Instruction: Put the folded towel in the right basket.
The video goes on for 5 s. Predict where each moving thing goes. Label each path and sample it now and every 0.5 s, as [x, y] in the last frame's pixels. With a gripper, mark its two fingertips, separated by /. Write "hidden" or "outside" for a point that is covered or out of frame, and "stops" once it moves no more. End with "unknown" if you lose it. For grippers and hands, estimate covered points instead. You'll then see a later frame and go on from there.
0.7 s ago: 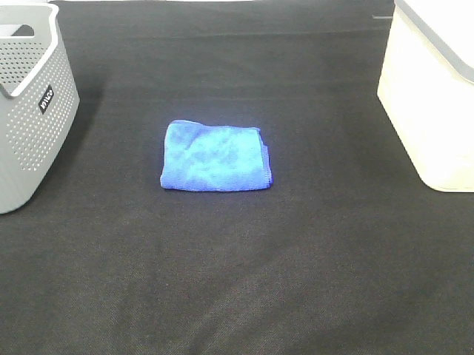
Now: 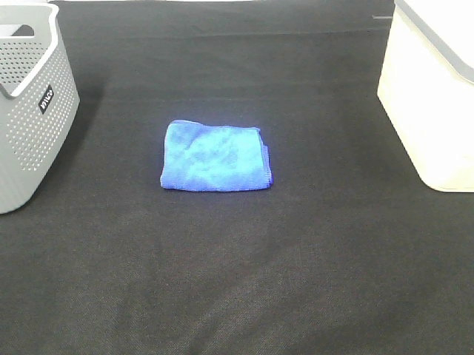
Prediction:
black robot gripper: outside outside outside outside outside outside outside outside [311, 61]/[368, 90] [286, 94]/[335, 121] [256, 132]/[296, 157]

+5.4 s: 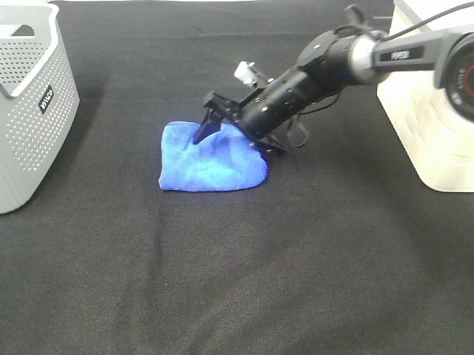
folded blue towel: [212, 158] [208, 150] [298, 21] [466, 12] [471, 56] stops
black robot gripper: [195, 143]/[237, 164] [210, 161]/[218, 166] outside outside outside outside outside outside outside outside outside

